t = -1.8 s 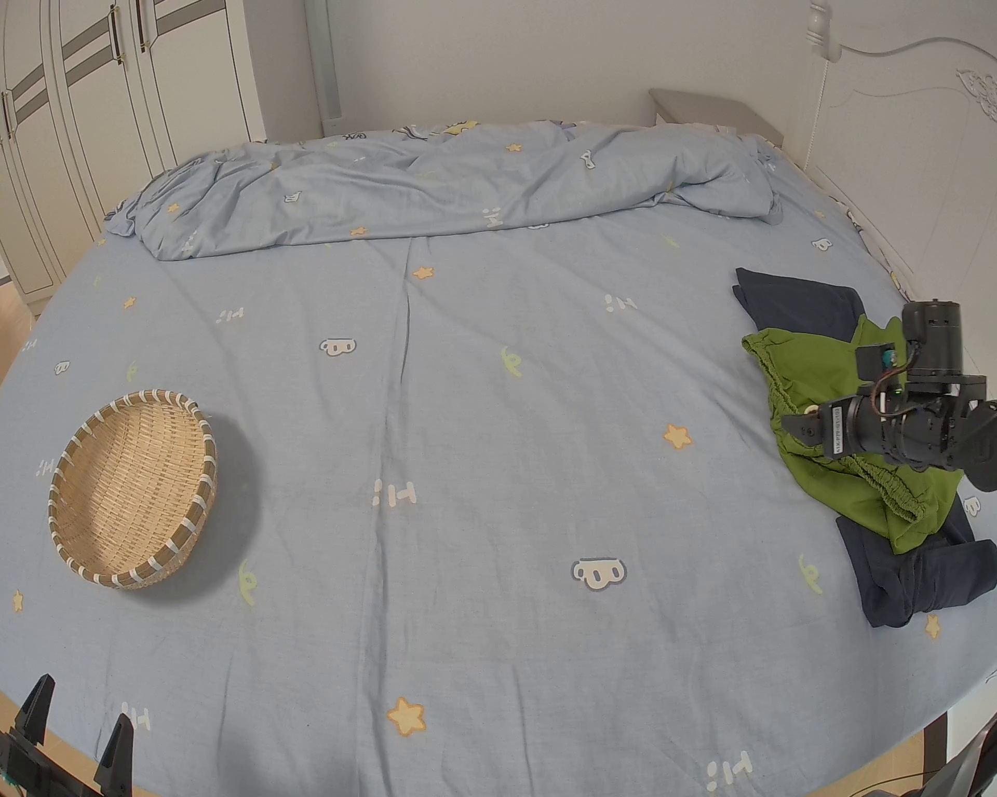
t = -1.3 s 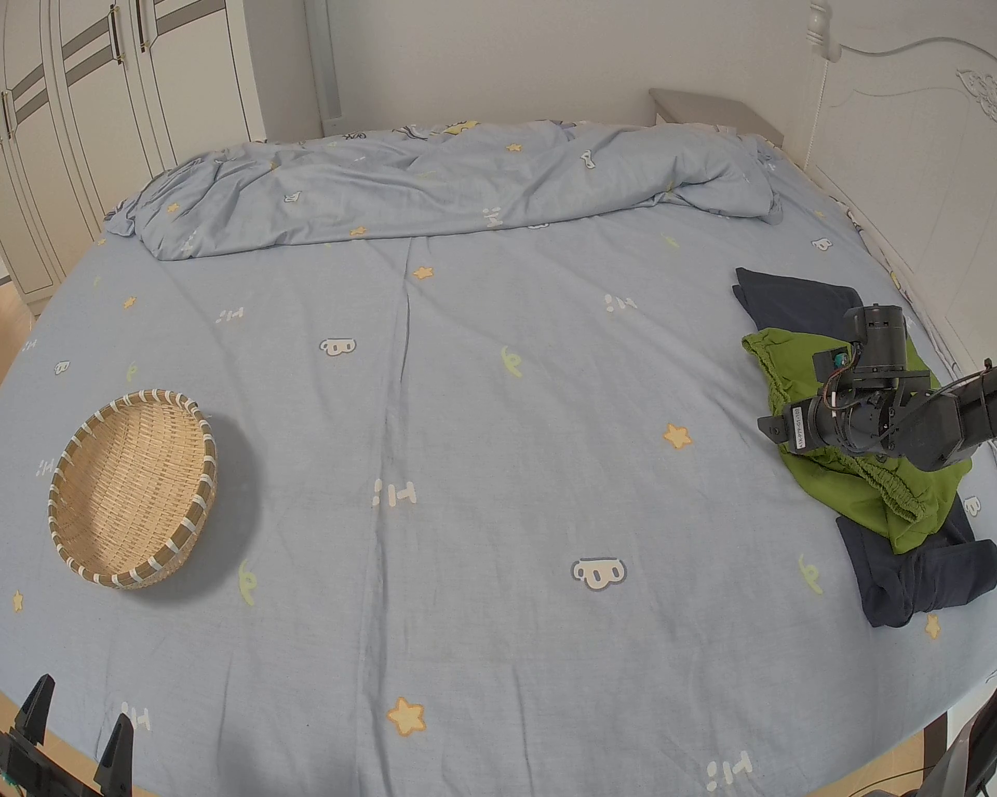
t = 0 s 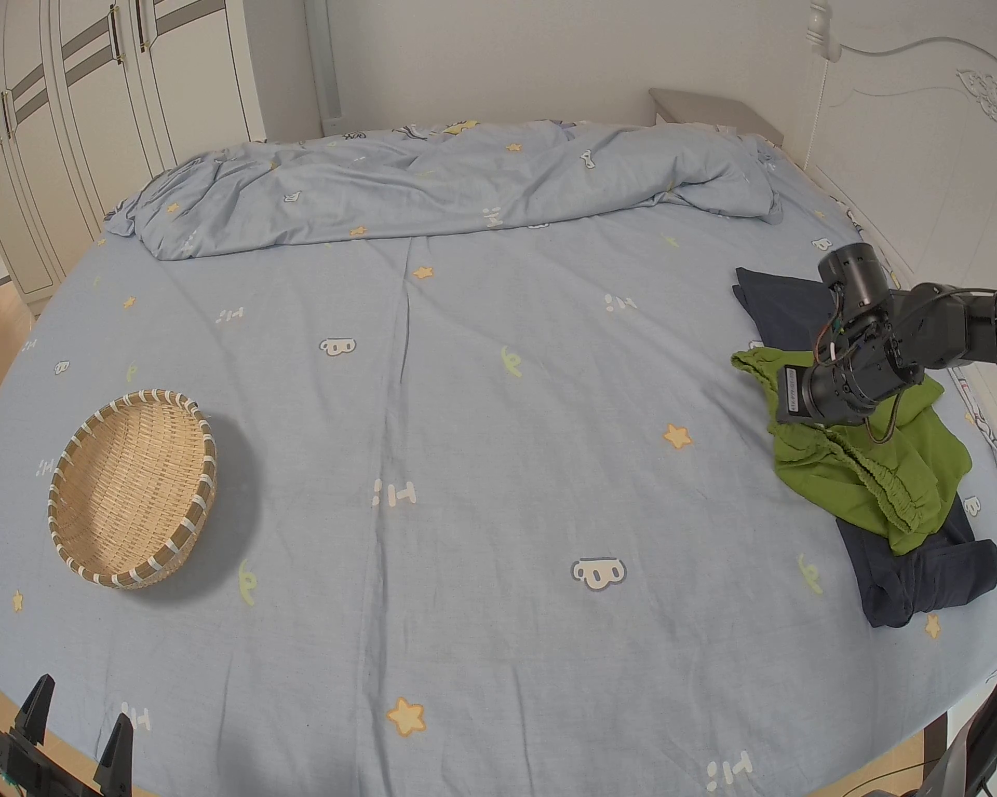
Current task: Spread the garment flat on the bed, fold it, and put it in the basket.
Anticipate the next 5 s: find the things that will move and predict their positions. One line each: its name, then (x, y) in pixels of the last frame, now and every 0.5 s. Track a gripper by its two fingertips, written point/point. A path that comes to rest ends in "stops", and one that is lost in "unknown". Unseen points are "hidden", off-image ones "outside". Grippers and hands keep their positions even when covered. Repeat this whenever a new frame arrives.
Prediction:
green drawstring shorts: (860, 437) (778, 474) (666, 506) (596, 526) (573, 539) stops
robot's left gripper: (50, 673)/(121, 711) (50, 673)/(122, 711) (50, 673)/(122, 711) (50, 673)/(122, 711) (50, 673)/(122, 711) (3, 604)/(35, 654) (223, 640)/(273, 693) (351, 659)/(423, 676) (371, 582)/(437, 579) (398, 576)/(465, 571) (416, 635)/(486, 641)
robot's right gripper: (778, 416)/(785, 417) (644, 403)/(653, 403) (447, 371)/(460, 373) (386, 415)/(426, 417) (364, 449)/(476, 448) (486, 433)/(590, 440) (666, 473)/(742, 487) (719, 482)/(783, 499) (724, 489)/(788, 504) stops

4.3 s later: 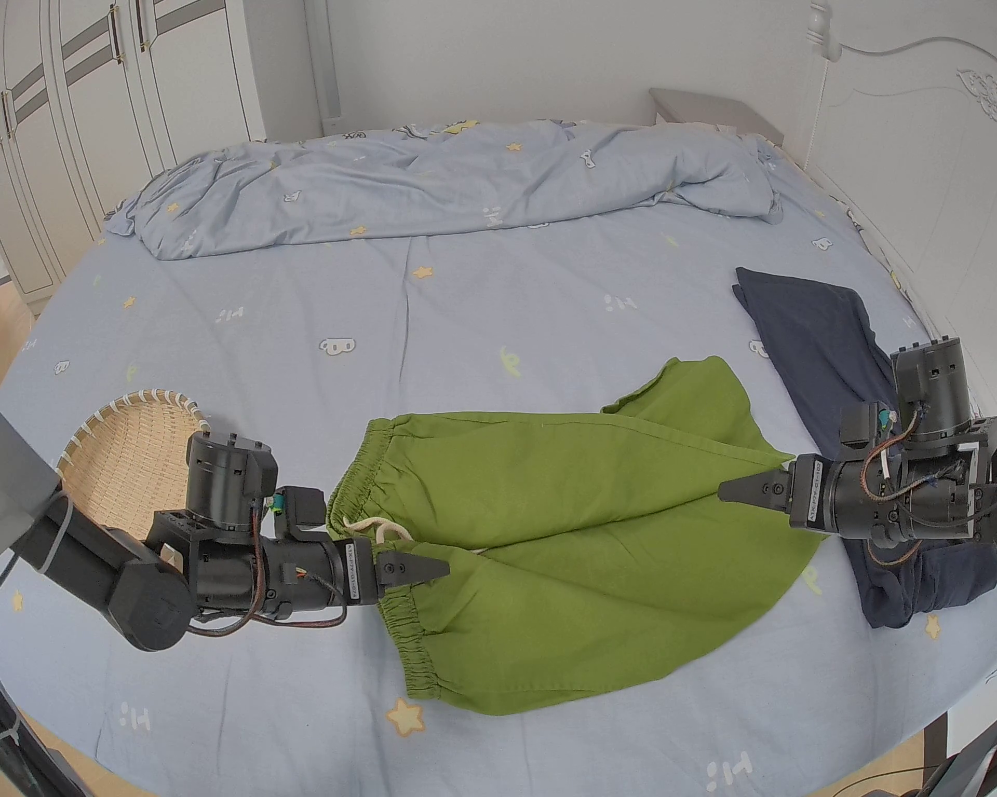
green drawstring shorts: (573, 539) (573, 539) (573, 543) (573, 545) (572, 548) (555, 559) (535, 567) (525, 568) (523, 568) (523, 568) (525, 579)
robot's left gripper: (381, 567)/(446, 560) (410, 622)/(479, 626) (423, 655)/(494, 668) (414, 670)/(484, 685) (440, 677)/(446, 679) (354, 684)/(360, 684) (292, 674)/(298, 674) (281, 665)/(287, 665) (280, 663)/(285, 663) stops
robot's right gripper: (723, 491)/(787, 506) (723, 491)/(787, 506) (722, 487)/(785, 502) (722, 488)/(785, 503) (721, 493)/(784, 507) (732, 493)/(789, 513) (772, 527)/(817, 551) (769, 567)/(807, 586) (752, 584)/(789, 601) (746, 597)/(783, 613) (770, 603)/(773, 604)

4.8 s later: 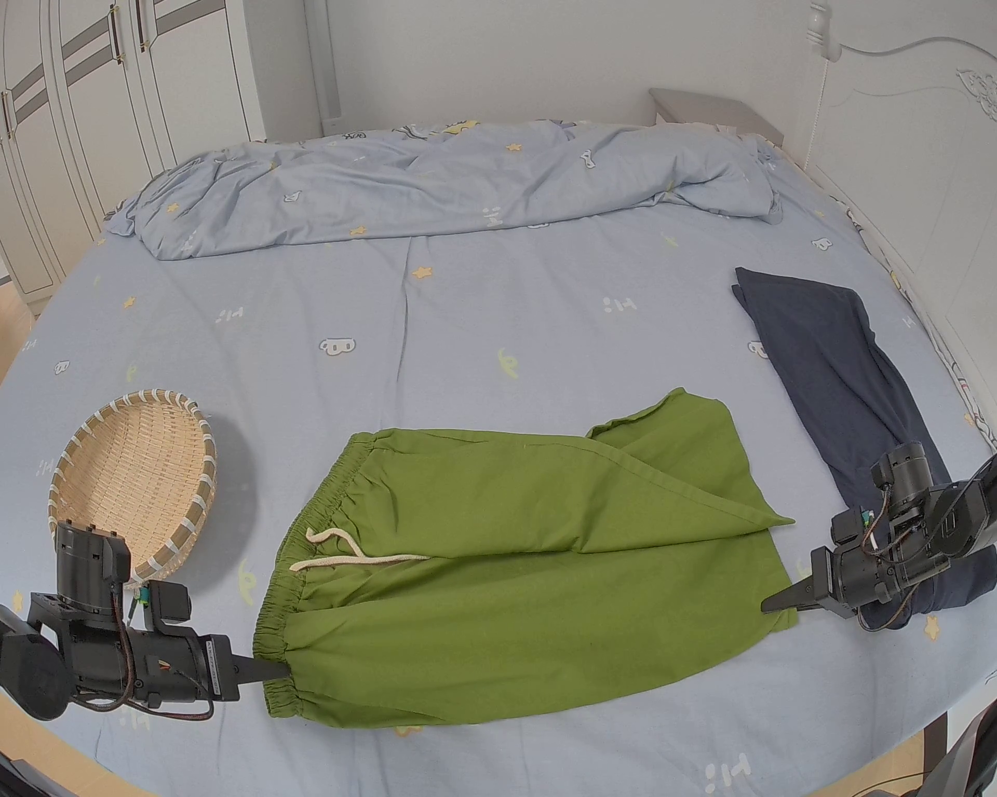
green drawstring shorts: (523, 568) (528, 596) (532, 625) (531, 649) (528, 651) (528, 651) (528, 651) (528, 651) (528, 651) (527, 650) (522, 643)
robot's left gripper: (278, 661)/(284, 661) (268, 653)/(273, 653) (257, 712)/(262, 713) (254, 743)/(259, 745) (227, 735)/(284, 745) (200, 578)/(254, 575) (279, 470)/(329, 459) (327, 508)/(378, 500) (333, 510)/(384, 501) (358, 509)/(366, 508) (335, 483)/(340, 482)
robot's right gripper: (764, 607)/(768, 608) (788, 613)/(791, 614) (811, 669)/(814, 669) (803, 715)/(806, 714) (779, 719)/(826, 713) (796, 574)/(840, 577) (800, 491)/(842, 498) (791, 501)/(834, 506) (788, 508)/(831, 511) (785, 510)/(829, 513) (785, 488)/(828, 492)

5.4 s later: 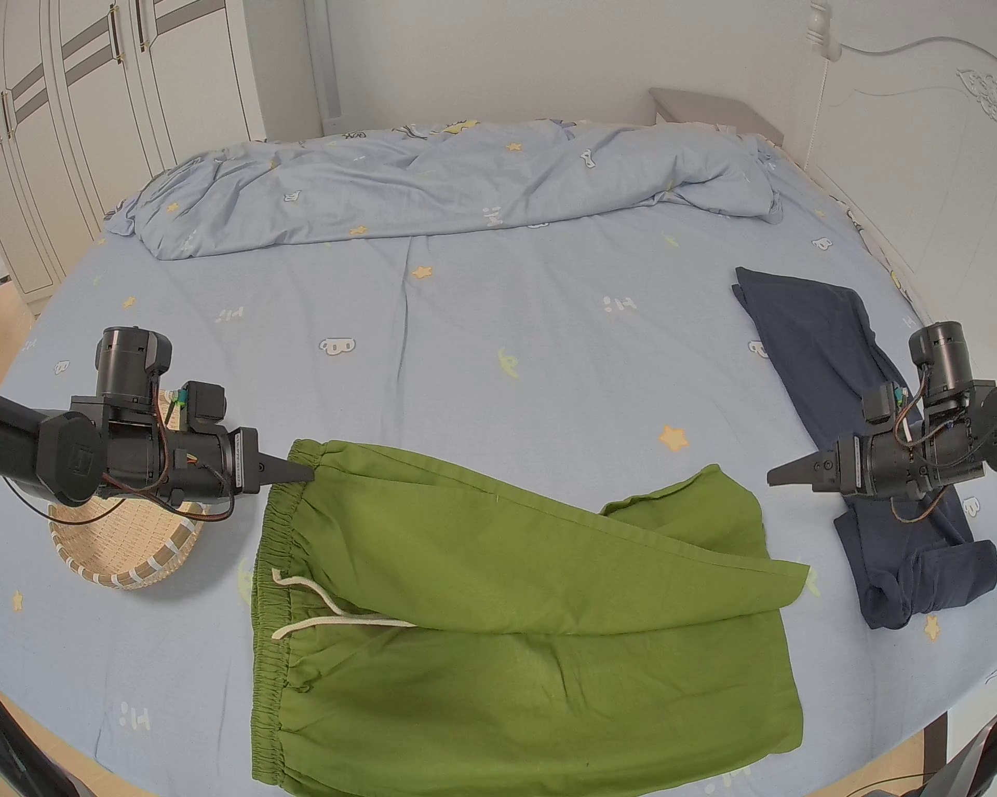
green drawstring shorts: (514, 632) (513, 630) (513, 630) (513, 630) (513, 630) (517, 629) (520, 627) (522, 614) (531, 579) (523, 573) (519, 570)
robot's left gripper: (304, 466)/(309, 465) (296, 464)/(301, 463) (296, 467)/(301, 466) (297, 468)/(302, 466) (298, 468)/(302, 467) (299, 469)/(303, 468) (298, 469)/(302, 468) (291, 462)/(295, 461) (273, 446)/(278, 444) (266, 432)/(270, 431) (266, 421)/(271, 420)
robot's right gripper: (771, 480)/(815, 487) (767, 540)/(811, 543) (751, 555)/(792, 554) (769, 561)/(774, 561) (776, 548)/(779, 548) (820, 532)/(822, 532) (830, 527)/(832, 526) (781, 429)/(783, 429) (764, 327)/(768, 327) (731, 321)/(735, 322) (708, 331)/(712, 330)

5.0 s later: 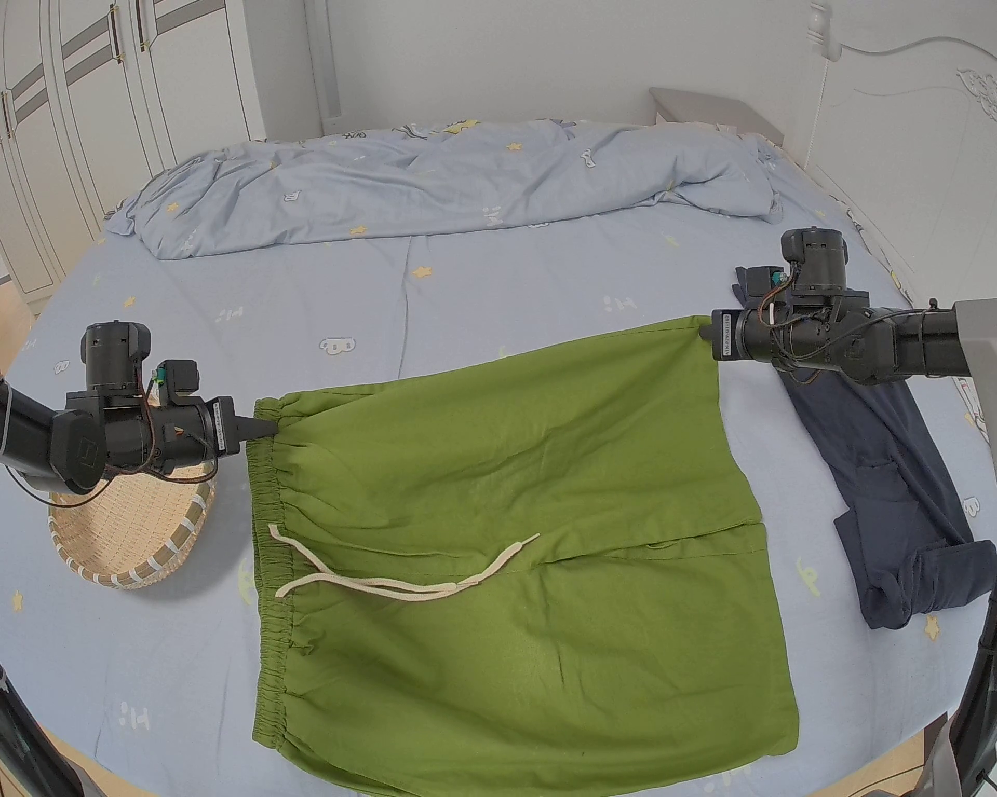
robot's left gripper: (266, 421)/(271, 420) (270, 422)/(274, 420) (272, 425)/(304, 417) (262, 420)/(314, 408) (229, 546)/(281, 536) (226, 675)/(280, 677) (257, 704)/(309, 708) (273, 715)/(323, 718) (285, 722)/(303, 723) (268, 714)/(272, 714) (258, 696)/(263, 695)
robot's right gripper: (708, 331)/(712, 330) (701, 341)/(705, 341) (676, 349)/(712, 347) (692, 340)/(749, 343) (740, 450)/(797, 464) (766, 486)/(821, 502) (771, 488)/(827, 505) (771, 489)/(827, 505) (773, 487)/(828, 504) (770, 515)/(823, 530) (766, 681)/(808, 680)

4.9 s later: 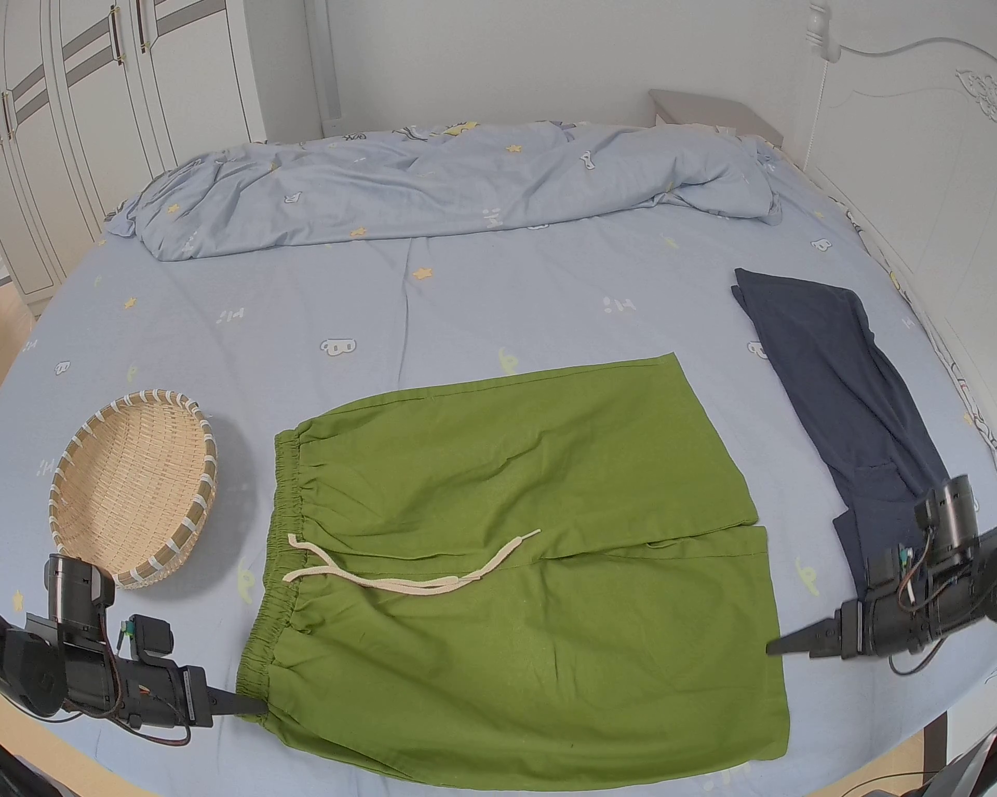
green drawstring shorts: (519, 578) (519, 576) (519, 576) (519, 578) (522, 569) (520, 526) (518, 483) (518, 448) (519, 445) (520, 442) (503, 459)
robot's left gripper: (258, 698)/(263, 698) (259, 692)/(264, 692) (262, 692)/(266, 692) (262, 691)/(266, 690) (261, 691)/(265, 691) (255, 675)/(260, 674) (230, 557)/(234, 553) (241, 426)/(245, 421) (257, 432)/(261, 426) (256, 412)/(260, 407) (265, 416)/(270, 411)
robot's right gripper: (770, 651)/(812, 654) (747, 741)/(791, 730) (725, 752)/(766, 740) (737, 761)/(768, 754) (773, 756)/(776, 755) (785, 710)/(788, 710) (799, 465)/(803, 466) (750, 329)/(755, 331) (751, 330)/(756, 333) (735, 310)/(740, 312) (713, 341)/(718, 343)

